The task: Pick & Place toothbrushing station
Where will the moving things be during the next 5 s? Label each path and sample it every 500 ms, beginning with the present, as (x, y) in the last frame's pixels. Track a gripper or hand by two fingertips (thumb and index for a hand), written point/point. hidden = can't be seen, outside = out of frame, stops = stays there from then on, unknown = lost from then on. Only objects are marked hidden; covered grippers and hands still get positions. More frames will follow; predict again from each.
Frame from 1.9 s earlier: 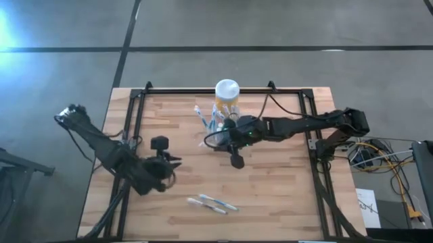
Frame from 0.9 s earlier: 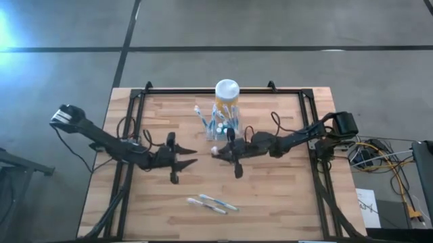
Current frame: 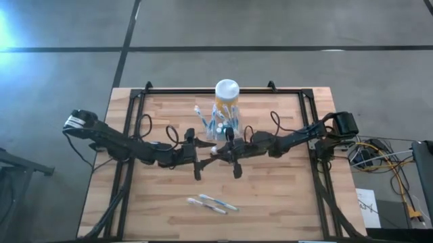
white wrapped toothbrush: (214, 153) (213, 153) (206, 153) (189, 144) (180, 139) (188, 131) (201, 124) (208, 124) (210, 127) stops
robot's left gripper: (216, 144)/(218, 156) (220, 148)/(220, 152) (214, 147)/(214, 148) (190, 134)/(190, 135) (181, 136)/(181, 137) (189, 127)/(189, 128) (206, 117)/(206, 118) (210, 121)/(211, 121) (211, 122)/(211, 123) (211, 123)/(213, 126) (208, 116)/(211, 123)
robot's right gripper: (211, 156)/(211, 155) (211, 157)/(211, 157) (212, 161)/(212, 159) (214, 167)/(213, 163) (216, 169)/(215, 167) (234, 151)/(234, 151) (248, 151)/(248, 151) stops

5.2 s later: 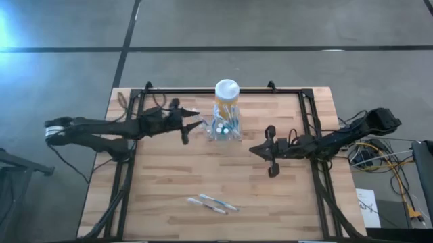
robot's left gripper: (201, 112)/(203, 120) (175, 110)/(177, 114) (176, 129)/(176, 129) (171, 136)/(171, 136) (170, 137)/(170, 137) (171, 138)/(171, 138) (172, 137)/(172, 137) (173, 138)/(173, 138) (173, 138)/(173, 138) (173, 139)/(173, 140) (173, 141)/(173, 142)
robot's right gripper: (249, 150)/(249, 150) (261, 137)/(261, 136) (275, 132)/(275, 131) (277, 135)/(277, 135) (274, 136)/(274, 136) (272, 138)/(272, 138) (268, 139)/(268, 139) (265, 146)/(265, 146) (259, 151)/(259, 151) (242, 171)/(242, 171) (229, 202)/(229, 200)

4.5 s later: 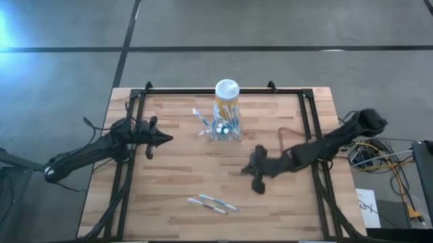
blue and white toothbrush: (219, 202) (219, 202) (219, 202) (222, 200) (224, 193) (220, 186) (228, 185) (234, 180) (234, 174) (233, 165) (227, 149)
robot's left gripper: (173, 139)/(173, 140) (173, 141)/(173, 142) (173, 142)/(173, 142) (173, 142)/(173, 142) (172, 144)/(172, 144) (173, 140)/(173, 141) (174, 141)/(174, 141) (175, 142)/(175, 142) (175, 143)/(175, 144) (178, 136)/(178, 136) (185, 141)/(183, 146)
robot's right gripper: (242, 171)/(242, 171) (229, 202)/(229, 200) (232, 208)/(234, 199) (236, 206)/(237, 200) (240, 197)/(240, 196) (229, 195)/(229, 194) (232, 193)/(232, 192) (235, 189)/(235, 188) (234, 184)/(234, 183) (232, 174)/(232, 173) (226, 160)/(226, 159)

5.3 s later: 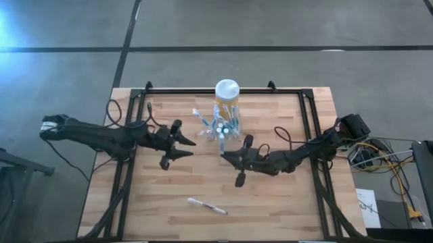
blue and white toothbrush: (222, 144) (223, 144) (223, 151) (223, 157) (223, 159) (222, 159) (222, 158) (206, 155) (195, 152) (196, 144) (207, 127)
robot's left gripper: (195, 144)/(192, 152) (208, 142)/(206, 151) (221, 154)/(218, 164) (221, 154)/(218, 164) (216, 150)/(213, 159) (220, 151)/(218, 161) (224, 147)/(222, 157) (218, 153)/(218, 155) (194, 150)/(194, 151) (197, 136)/(198, 137) (209, 119)/(210, 120)
robot's right gripper: (222, 154)/(222, 154) (222, 151)/(222, 151) (221, 158)/(221, 157) (222, 162)/(222, 161) (222, 164)/(222, 164) (222, 164)/(222, 163) (221, 164)/(222, 163) (223, 167)/(224, 161) (235, 178)/(236, 170) (248, 168)/(248, 168) (258, 162)/(258, 162)

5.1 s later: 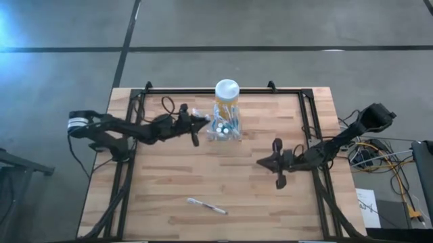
white wrapped toothbrush: (211, 133) (210, 133) (210, 132) (210, 131) (210, 130) (210, 130) (210, 130) hidden (214, 119) stops
robot's left gripper: (209, 119)/(210, 119) (210, 119)/(211, 120) (209, 119)/(209, 119) (208, 119)/(212, 124) (206, 115)/(211, 123) (205, 141)/(205, 148) (223, 147)/(223, 147) (214, 113)/(214, 113) (198, 116)/(198, 116) (175, 133)/(175, 133) (174, 142)/(174, 142)
robot's right gripper: (257, 162)/(257, 162) (255, 163)/(255, 163) (255, 163)/(255, 163) (255, 163)/(255, 163) (255, 164)/(255, 163) (255, 164)/(255, 164) (254, 163)/(254, 163) (254, 164)/(254, 163) (254, 164)/(254, 164) (252, 165)/(252, 164) (240, 171)/(240, 171)

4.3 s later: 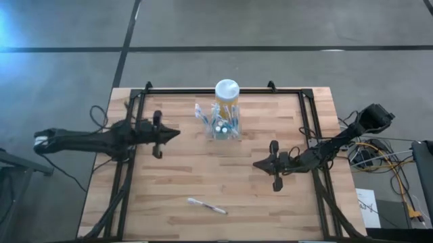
purple and white toothbrush: (208, 206) (208, 206) (208, 206) (208, 206) (208, 206) (208, 206) (209, 206) (211, 209) (221, 209) (234, 190) (234, 172)
human hand: outside outside outside outside outside outside outside outside outside (14, 51)/(27, 40) (69, 30)/(90, 19)
robot's left gripper: (181, 130)/(181, 131) (173, 139)/(173, 139) (174, 143)/(174, 143) (174, 143)/(174, 143) (174, 143)/(174, 143) (174, 143)/(174, 143) (174, 143)/(174, 143) (174, 143)/(174, 143) (174, 143)/(174, 143) (172, 151)/(171, 152) (182, 152)/(181, 154)
robot's right gripper: (253, 165)/(253, 164) (246, 168)/(246, 168) (229, 176)/(229, 176) (218, 190)/(218, 188) (211, 208)/(212, 198) (213, 209)/(214, 200) (215, 204)/(215, 202) (217, 204)/(217, 203) (228, 221)/(227, 221) (237, 181)/(237, 180) (228, 170)/(228, 169)

